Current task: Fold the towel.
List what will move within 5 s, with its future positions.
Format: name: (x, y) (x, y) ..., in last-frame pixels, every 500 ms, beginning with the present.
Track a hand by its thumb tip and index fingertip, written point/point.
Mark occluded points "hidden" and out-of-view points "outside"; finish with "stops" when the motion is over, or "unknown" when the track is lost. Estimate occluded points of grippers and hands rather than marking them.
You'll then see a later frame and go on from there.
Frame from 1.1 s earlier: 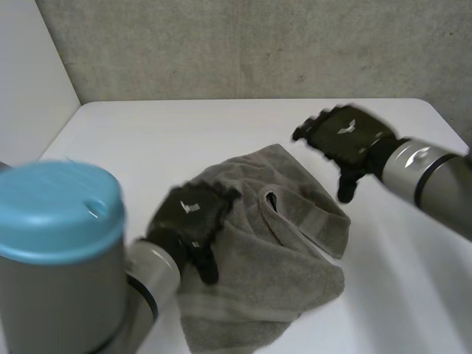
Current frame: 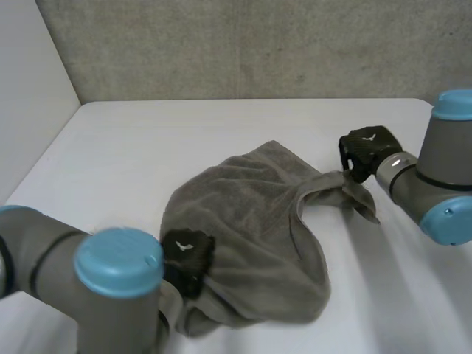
gray towel: (251, 232) (235, 222) (226, 221) (218, 217) (218, 213) (219, 209) (233, 188) (240, 139) (238, 212) (239, 207) (240, 204)
left robot hand: (195, 294)/(209, 265) (140, 232)/(150, 191) (151, 258)/(176, 188) (150, 302)/(175, 234) (169, 308)/(188, 257) (181, 276)/(194, 245) (168, 205)/(176, 183) (145, 135)/(155, 112) (153, 263)/(176, 217) (150, 265)/(174, 207) (149, 265)/(173, 202)
right robot hand: (355, 179)/(346, 170) (360, 217)/(341, 195) (359, 265)/(319, 214) (365, 240)/(337, 206) (375, 206)/(362, 189) (375, 201)/(363, 184) (368, 163)/(357, 145) (365, 120)/(352, 99) (369, 242)/(349, 218) (377, 231)/(363, 210) (382, 225)/(370, 206)

